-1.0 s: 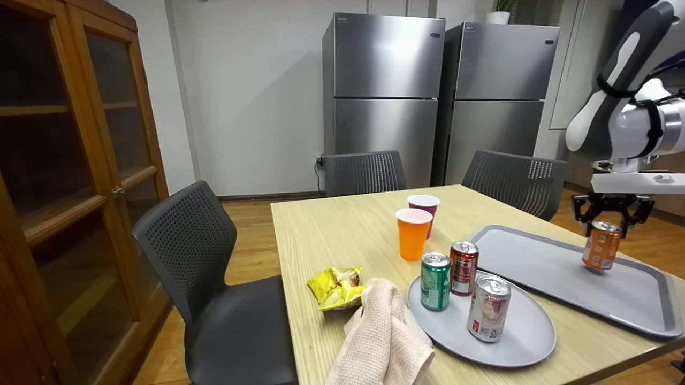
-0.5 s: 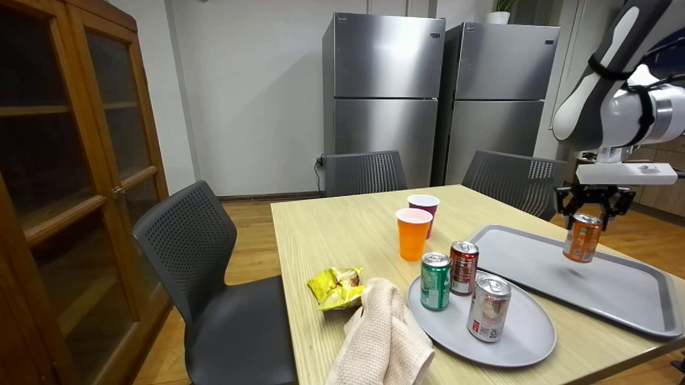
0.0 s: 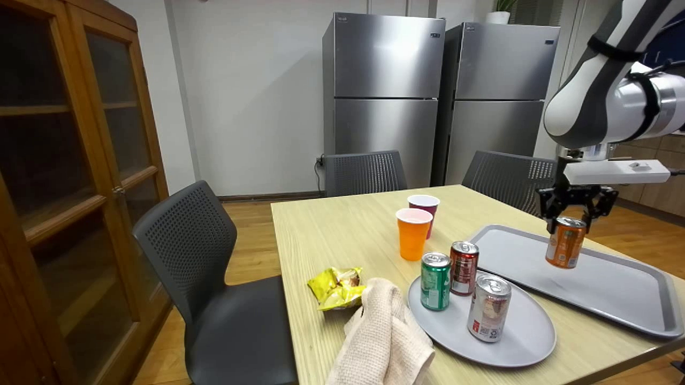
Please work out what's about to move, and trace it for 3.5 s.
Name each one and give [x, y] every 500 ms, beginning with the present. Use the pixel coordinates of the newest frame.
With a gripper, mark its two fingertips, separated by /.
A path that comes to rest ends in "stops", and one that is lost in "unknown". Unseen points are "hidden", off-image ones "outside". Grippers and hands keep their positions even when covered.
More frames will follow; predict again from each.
orange soda can: [565, 243] [548, 248] [524, 258] [514, 266] [514, 277] [510, 282] stops
gripper: [582, 231]/[553, 233] [564, 235]/[535, 237] [540, 244]/[511, 247] [527, 252]/[498, 256] [527, 261]/[499, 265] [524, 267]/[495, 271] [522, 267]/[492, 271] [526, 248]/[484, 253]

